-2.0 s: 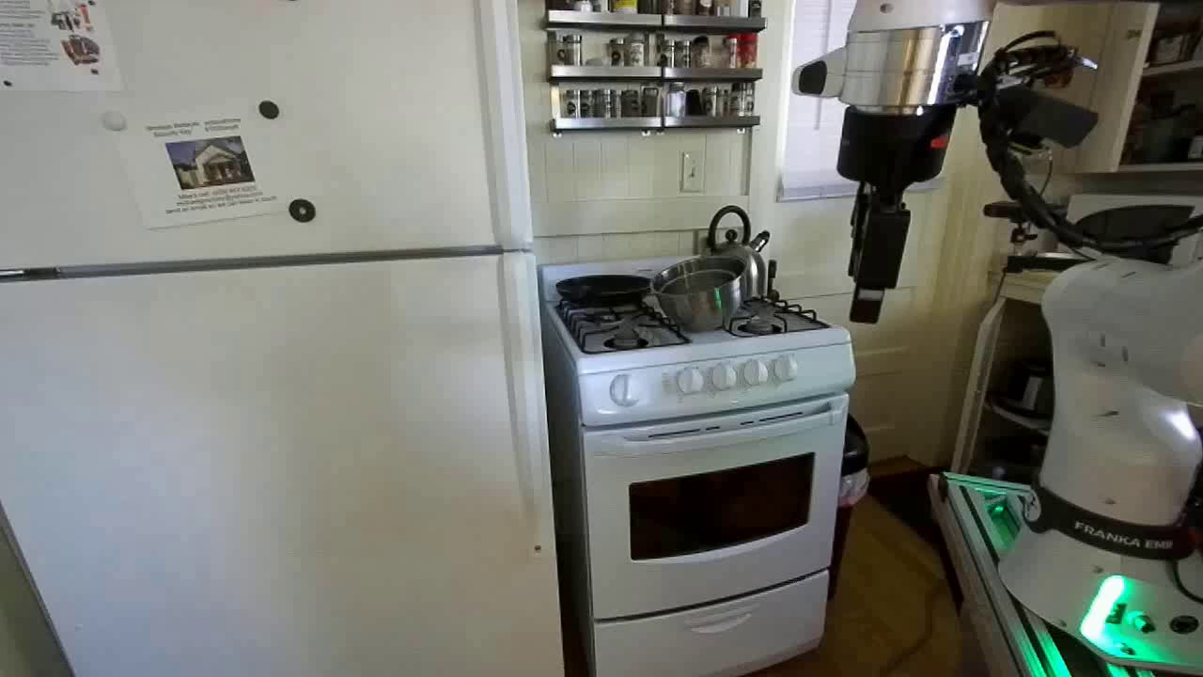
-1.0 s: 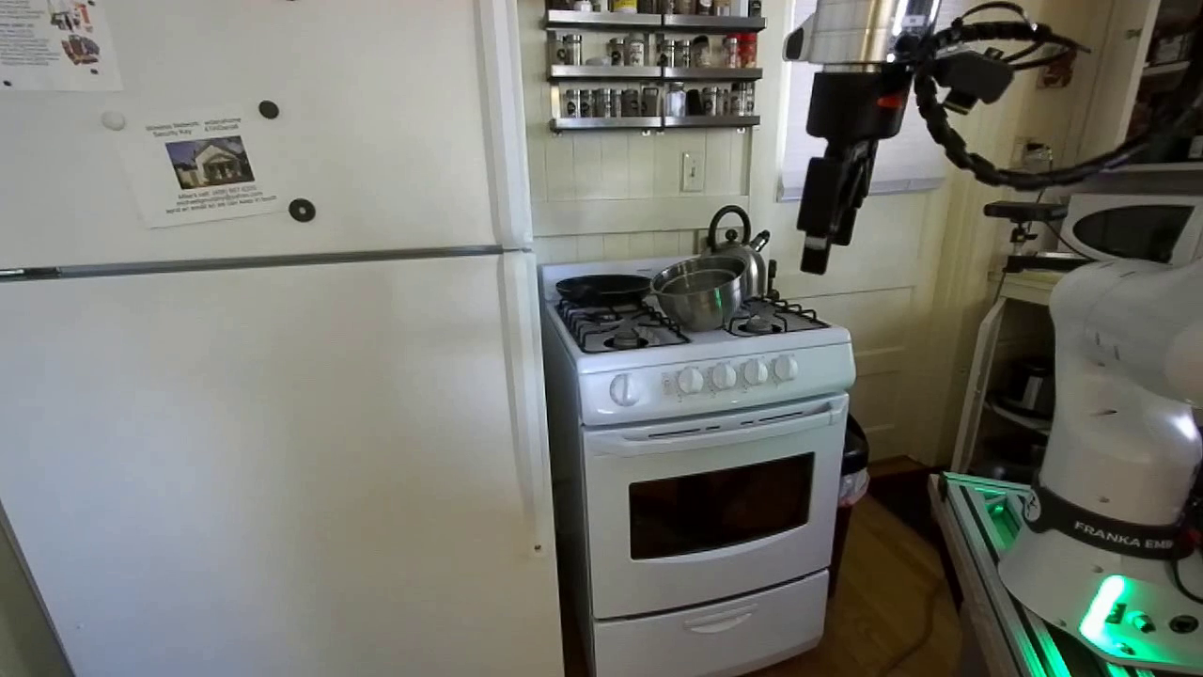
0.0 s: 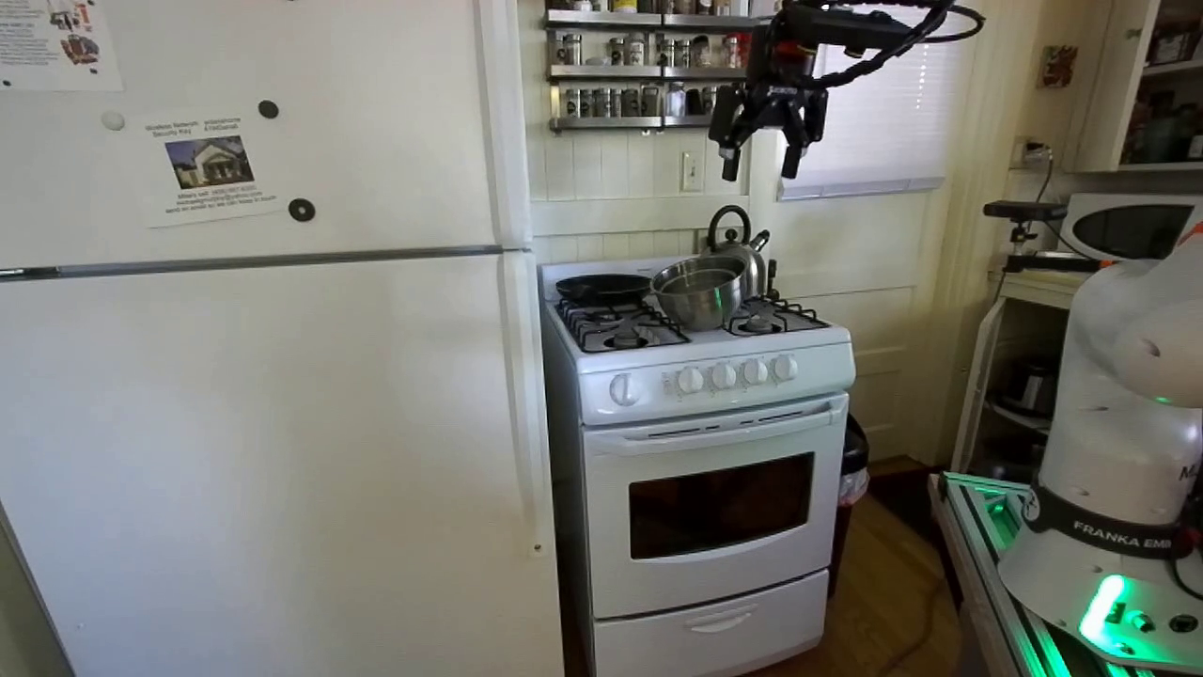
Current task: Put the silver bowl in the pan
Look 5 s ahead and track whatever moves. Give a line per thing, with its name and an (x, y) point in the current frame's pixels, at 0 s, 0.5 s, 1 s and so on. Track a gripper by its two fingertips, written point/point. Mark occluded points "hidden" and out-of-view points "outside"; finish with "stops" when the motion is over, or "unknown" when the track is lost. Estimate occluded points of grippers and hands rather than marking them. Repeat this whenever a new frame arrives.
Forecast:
gripper: (785, 179)/(731, 182) (763, 188)/(707, 188) (750, 199)/(699, 198) (749, 199)/(699, 198) (766, 221)/(719, 218) (778, 253)/(734, 254) (780, 261)/(736, 263) (778, 275)/(736, 278) (773, 282)/(732, 286) (750, 282)/(727, 285) (741, 276)/(736, 277)

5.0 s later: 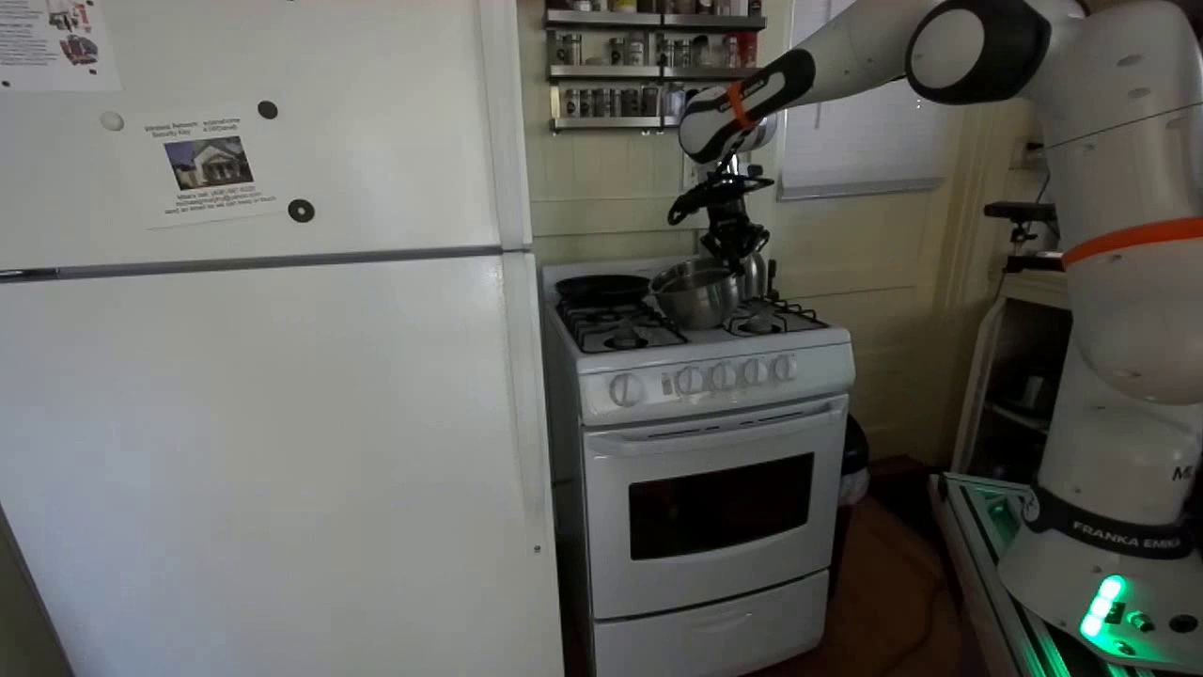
silver bowl: (697, 295) (699, 295) (703, 294) (701, 295) (700, 296) (699, 297) (697, 295) (690, 283) (679, 262) (668, 241) (648, 244)
gripper: (741, 276)/(736, 277) (734, 260)/(731, 261) (732, 255)/(729, 255) (737, 261)/(734, 261) (751, 284)/(731, 287) (759, 285)/(723, 292) (748, 291)/(730, 294) (731, 282)/(726, 282) (736, 262)/(730, 261) (716, 234)/(710, 233) (678, 221)/(672, 220)

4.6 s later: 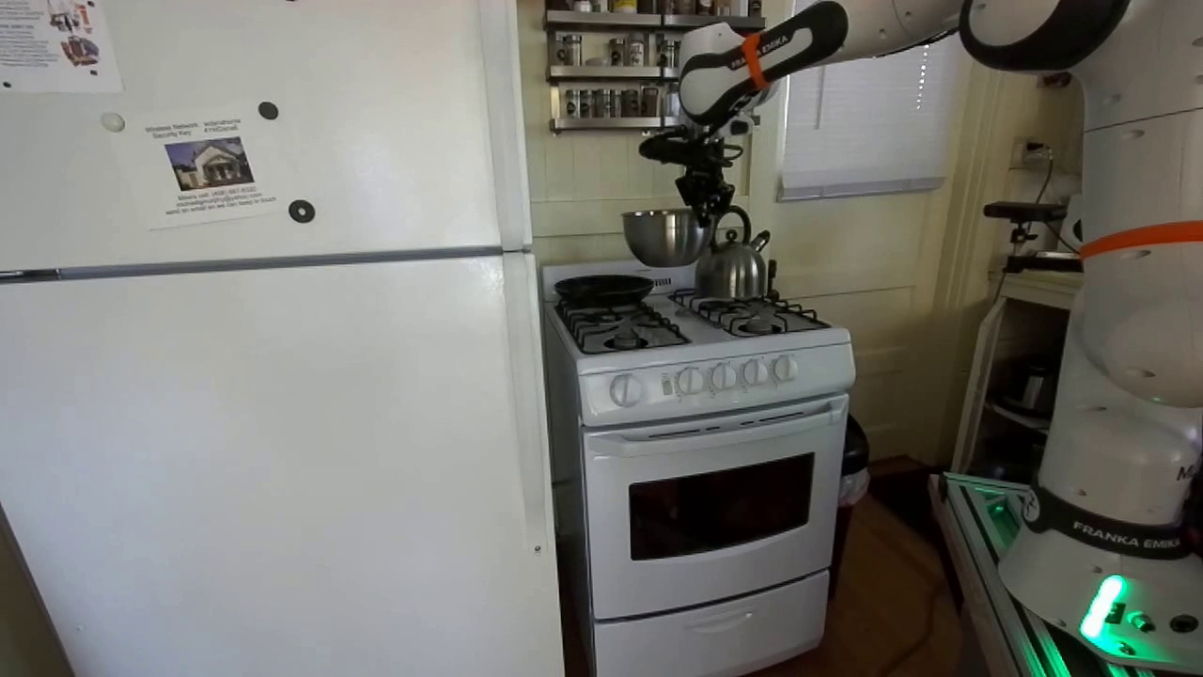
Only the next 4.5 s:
silver bowl: (665, 237) (643, 246) (621, 255) (608, 248) (609, 256) (611, 264) (611, 269) stops
gripper: (707, 228)/(701, 227) (677, 222)/(671, 221) (660, 245)/(655, 243) (639, 243)/(634, 241) (637, 253)/(634, 251) (639, 262)/(636, 259) (635, 265)/(632, 263) (636, 266)/(625, 258) (640, 251)/(620, 238) (701, 214)/(678, 211)

